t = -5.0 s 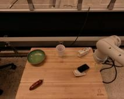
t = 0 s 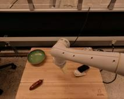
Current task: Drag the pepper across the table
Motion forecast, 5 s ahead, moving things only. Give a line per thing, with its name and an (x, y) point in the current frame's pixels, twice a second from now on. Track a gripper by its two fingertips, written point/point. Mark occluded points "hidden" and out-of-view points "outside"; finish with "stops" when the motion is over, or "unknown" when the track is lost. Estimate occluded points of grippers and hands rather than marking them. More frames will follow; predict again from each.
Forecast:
robot's right gripper: (65, 73)/(54, 64) (61, 74)/(49, 65) (57, 74)/(44, 67) (54, 75)/(41, 69) (52, 76)/(39, 71) (50, 78)/(37, 73) (48, 79)/(35, 74) (47, 80)/(34, 75) (46, 80)/(33, 76) stops

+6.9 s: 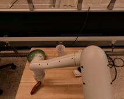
red pepper: (36, 88) (40, 89) (40, 89) (41, 89) (42, 88) (43, 88) (43, 88) (44, 87) (45, 87) (46, 86) (48, 85)
robot's right gripper: (41, 83)/(40, 83) (42, 81)/(41, 81) (44, 80)/(43, 80) (47, 81)/(43, 80) (48, 80)/(47, 80) (49, 81)/(47, 80) (50, 80)/(48, 80) (51, 80)/(49, 80) (51, 80)/(50, 79) (53, 79)/(51, 79) (54, 79)/(53, 78)

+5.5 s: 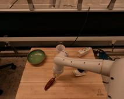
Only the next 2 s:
red pepper: (50, 84) (53, 82) (55, 81) (58, 81) (61, 81)
robot's right gripper: (56, 78)/(55, 77) (59, 76)/(58, 76) (62, 75)/(60, 75) (65, 76)/(64, 75) (68, 76)/(67, 75)

